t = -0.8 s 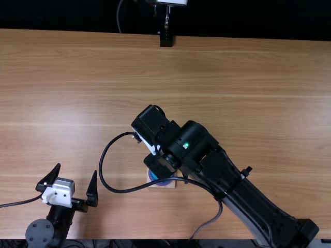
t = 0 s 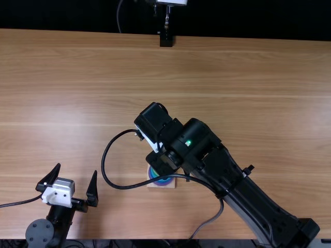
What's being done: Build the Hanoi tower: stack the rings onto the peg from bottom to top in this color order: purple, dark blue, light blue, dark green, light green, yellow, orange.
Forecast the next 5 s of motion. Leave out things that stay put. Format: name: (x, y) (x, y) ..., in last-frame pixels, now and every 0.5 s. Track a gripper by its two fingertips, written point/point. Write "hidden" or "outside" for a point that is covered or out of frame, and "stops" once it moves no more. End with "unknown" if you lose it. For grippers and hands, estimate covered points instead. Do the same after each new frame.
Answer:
robot's right gripper: (157, 163)/(170, 151) (158, 165)/(170, 153) (155, 163)/(168, 151) (158, 168)/(170, 157) (138, 151)/(159, 133) (169, 89)/(201, 76) (253, 107)/(295, 106) (252, 160)/(292, 158) (244, 167)/(279, 167) (242, 168)/(276, 168) (241, 168)/(276, 168)

